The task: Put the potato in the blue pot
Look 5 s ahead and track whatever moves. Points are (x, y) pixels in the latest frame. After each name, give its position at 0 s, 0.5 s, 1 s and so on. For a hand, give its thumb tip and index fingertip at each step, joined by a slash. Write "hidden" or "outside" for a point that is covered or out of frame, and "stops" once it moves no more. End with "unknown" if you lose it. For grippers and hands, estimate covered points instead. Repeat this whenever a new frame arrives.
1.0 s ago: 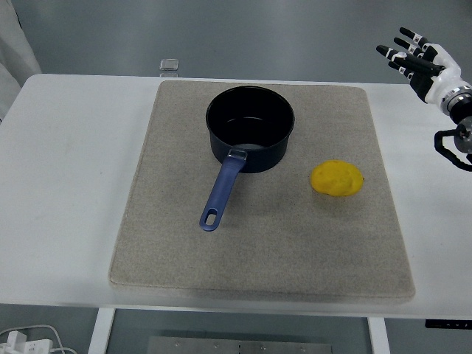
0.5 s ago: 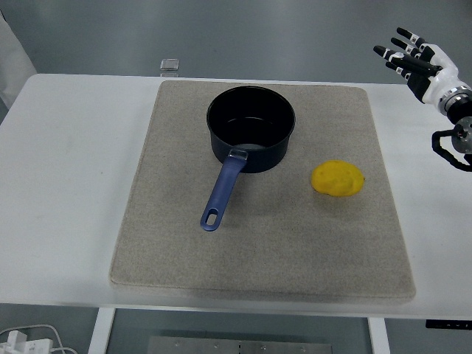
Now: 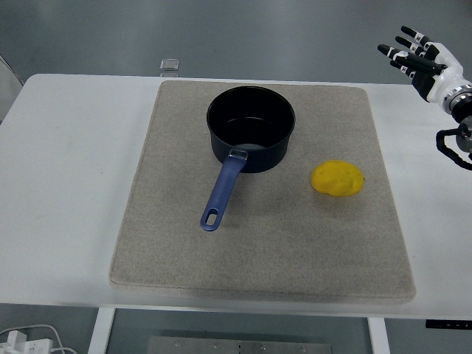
five-fingered robot hand: (379, 47)/(402, 29) (382, 46)/(406, 27) (370, 47)/(393, 21) (325, 91)/(325, 38) (343, 136)/(322, 86) (341, 177)/(319, 128) (336, 198)/(314, 151) (338, 207)/(314, 167) (339, 204)/(316, 169) (339, 202)/(317, 168) (340, 200)/(319, 166)

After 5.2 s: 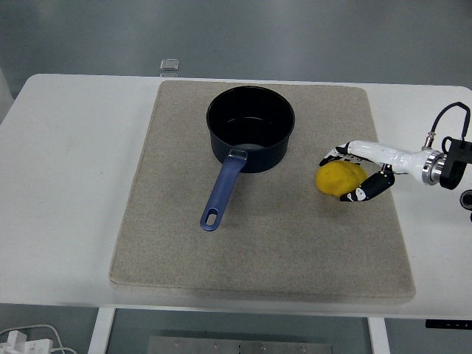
yellow potato: (341, 178) (375, 101) (348, 73) (257, 59) (240, 89) (245, 110) (248, 113) (240, 131) (247, 130) (254, 124) (254, 123)
five-fingered robot hand: (341, 198)/(320, 164) (372, 123)/(354, 86) (345, 96)/(325, 56) (257, 83)/(235, 45) (243, 109)/(219, 76) (249, 127)/(228, 93) (252, 131)/(233, 95) (249, 132)/(231, 97) (244, 108)/(227, 73) (283, 54)/(288, 13) (371, 23)/(391, 0)

